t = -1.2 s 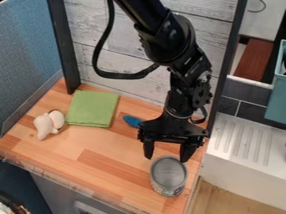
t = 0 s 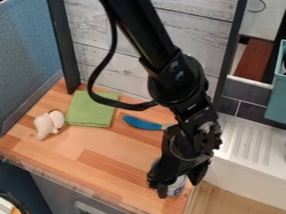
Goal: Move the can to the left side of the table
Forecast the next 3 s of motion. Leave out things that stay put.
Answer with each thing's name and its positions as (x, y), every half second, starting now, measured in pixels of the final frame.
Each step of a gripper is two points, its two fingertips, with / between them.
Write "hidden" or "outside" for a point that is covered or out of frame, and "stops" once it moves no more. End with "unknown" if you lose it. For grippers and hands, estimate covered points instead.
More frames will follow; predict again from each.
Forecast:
silver tin can: (168, 176) (168, 176) (168, 176) (157, 165) (131, 155) (101, 150) (78, 148)
black robot gripper: (162, 198)/(195, 185) (172, 202)/(202, 185) (174, 207)/(202, 190) (160, 192)/(185, 174) (135, 181)/(157, 163) (107, 174)/(127, 156) (87, 171)/(105, 152)

